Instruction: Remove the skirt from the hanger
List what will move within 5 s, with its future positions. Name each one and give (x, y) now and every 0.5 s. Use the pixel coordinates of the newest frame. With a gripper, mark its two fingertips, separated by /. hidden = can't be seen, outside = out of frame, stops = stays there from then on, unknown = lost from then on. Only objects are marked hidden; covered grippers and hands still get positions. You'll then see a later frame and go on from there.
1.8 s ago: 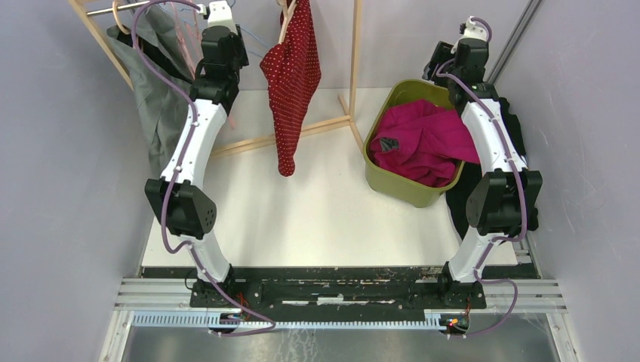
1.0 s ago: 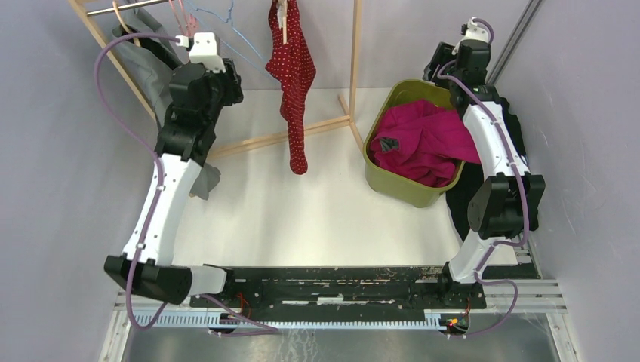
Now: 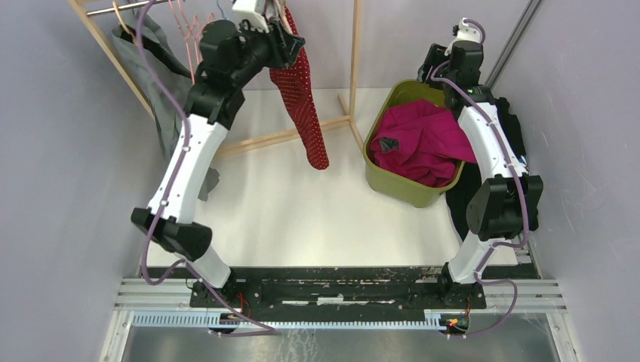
red polka-dot skirt: (295, 78) (294, 77) (286, 75) (292, 73) (289, 69) (288, 65) (289, 56) (290, 48) (292, 48) (294, 48) (293, 64)
robot's left gripper: (290, 37)/(303, 39) (287, 38)/(301, 39) (268, 46)/(284, 48) (271, 37)/(291, 40) (282, 36)/(285, 37) (280, 33)/(280, 33) (275, 34)/(275, 34) (276, 22)/(276, 22) (278, 24)/(278, 24) (277, 25)/(277, 25) (275, 33)/(275, 33)

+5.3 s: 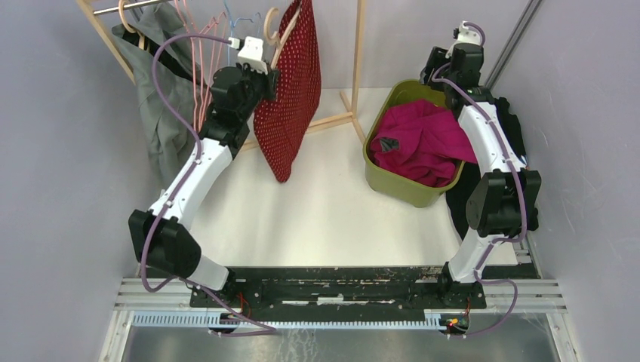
red polka-dot skirt: (288, 98) (279, 136) (286, 160) (287, 168) (286, 166) (289, 159) (295, 147) (301, 135) (299, 133) (291, 141) (298, 146)
wooden hanger: (283, 48) (282, 98) (284, 115) (286, 123) (287, 122) (292, 103) (302, 72) (312, 40) (313, 29) (310, 35) (320, 38)
robot's left gripper: (277, 69)/(277, 69) (275, 115)/(275, 115) (270, 134)/(270, 134) (271, 140)/(271, 140) (271, 141)/(271, 141) (271, 137)/(271, 137) (272, 114)/(272, 114) (298, 60)/(298, 60) (307, 44)/(307, 44) (295, 51)/(295, 51) (306, 57)/(306, 57)
robot's right gripper: (423, 73)/(441, 77) (374, 91)/(392, 90) (331, 92)/(349, 84) (315, 88)/(332, 80) (328, 84)/(328, 84) (351, 77)/(351, 77) (346, 102)/(346, 102) (327, 112)/(327, 112) (318, 149)/(318, 149) (317, 170)/(317, 170) (322, 183)/(322, 183)

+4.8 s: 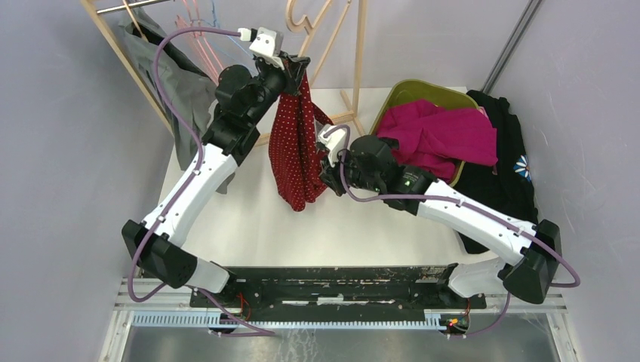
red polka-dot skirt: (298, 146) (296, 146) (293, 146) (268, 140) (279, 161) (282, 150) (284, 137) (289, 140) (299, 146) (291, 148) (282, 150)
wooden hanger: (318, 38) (317, 37) (313, 36) (261, 28) (264, 38) (270, 29) (275, 17) (283, 18) (290, 29) stops
robot's left gripper: (304, 54)/(304, 54) (304, 56)/(304, 56) (299, 52)/(299, 52) (254, 52)/(254, 52) (253, 70)/(253, 70) (262, 52)/(262, 52) (271, 34)/(271, 34) (279, 41)/(279, 41) (272, 66)/(272, 66) (275, 66)/(275, 66) (274, 60)/(274, 60)
robot's right gripper: (317, 180)/(317, 180) (328, 186)/(328, 186) (327, 178)/(327, 178) (326, 138)/(326, 138) (341, 122)/(341, 122) (338, 125)/(338, 125) (334, 125)/(334, 125) (340, 121)/(340, 121) (365, 87)/(365, 87) (358, 79)/(378, 67) (358, 76)/(380, 62)

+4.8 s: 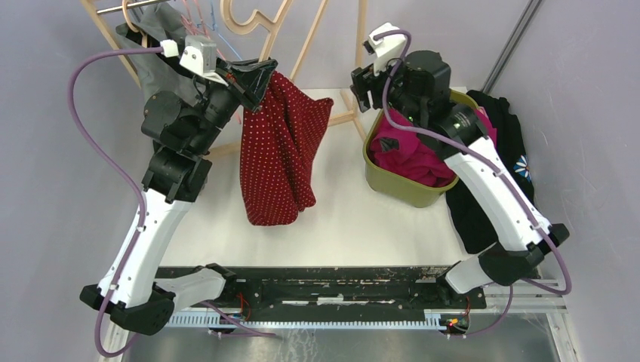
red polka-dot skirt: (281, 148) (284, 155) (290, 156) (287, 158) (287, 156) (287, 154) (288, 160) (288, 162) (293, 165) (298, 163) (298, 161)
wooden hanger: (288, 28) (299, 28) (303, 28) (304, 28) (304, 30) (304, 32) (299, 42) (298, 43) (293, 51) (299, 48) (300, 44)
robot's left gripper: (273, 58)/(273, 58) (281, 60)/(281, 60) (290, 62)/(290, 62) (290, 60)/(290, 60) (292, 61)/(292, 61) (288, 60)/(288, 60) (290, 69)/(297, 74) (292, 63)/(299, 68) (281, 64)/(290, 71) (293, 59)/(293, 59) (292, 51)/(292, 51)
robot's right gripper: (353, 84)/(376, 70) (316, 95)/(331, 81) (302, 100)/(309, 84) (294, 96)/(298, 84) (285, 103)/(287, 95) (280, 102)/(280, 101) (280, 108)/(280, 107) (282, 110)/(282, 109) (283, 115)/(283, 114) (287, 111)/(287, 110) (290, 105)/(290, 105)

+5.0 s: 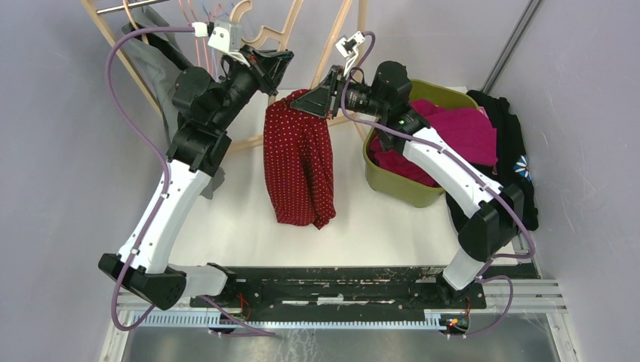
red polka-dot skirt: (298, 161) (300, 162) (301, 167) (304, 175) (310, 187) (338, 163) (386, 110) (413, 123) (436, 136) (434, 139) (432, 142)
wooden hanger: (300, 44) (302, 44) (302, 45) (306, 54) (295, 54) (273, 47) (282, 79) (280, 80) (279, 80) (278, 63) (277, 47)
robot's left gripper: (292, 51)/(292, 51) (293, 52)/(293, 52) (293, 49)/(293, 49) (295, 56)/(295, 56) (293, 40)/(293, 40) (276, 40)/(276, 40) (276, 78)/(276, 78) (276, 82)/(276, 82) (274, 81)/(274, 81) (270, 50)/(270, 50) (274, 39)/(274, 39)
robot's right gripper: (290, 105)/(290, 105) (292, 107)/(294, 105) (294, 116)/(294, 116) (301, 126)/(301, 126) (306, 164)/(306, 164) (333, 122)/(333, 122) (447, 21)/(447, 21) outside (423, 83)/(423, 83) (393, 137)/(398, 137) (373, 149)/(394, 145)

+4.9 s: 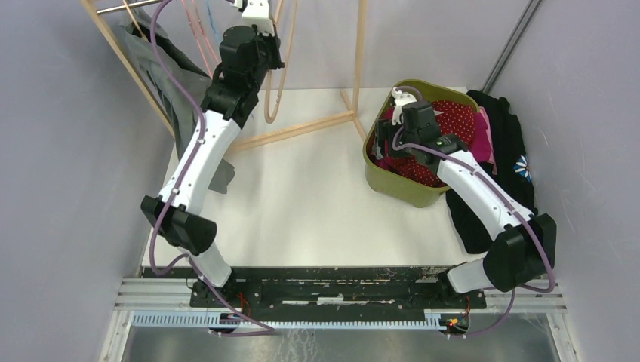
wooden hanger: (278, 48) (271, 41) (272, 31) (269, 24) (272, 22) (270, 21) (257, 26) (254, 28) (250, 33) (247, 37) (245, 40)
robot's left gripper: (276, 40)/(276, 40) (272, 35)/(272, 35) (266, 16)/(266, 16) (265, 11)/(265, 11) (268, 13)/(268, 13) (261, 12)/(262, 12) (244, 27)/(254, 25) (241, 28)/(254, 25) (235, 21)/(252, 18) (233, 10)/(257, 5) outside

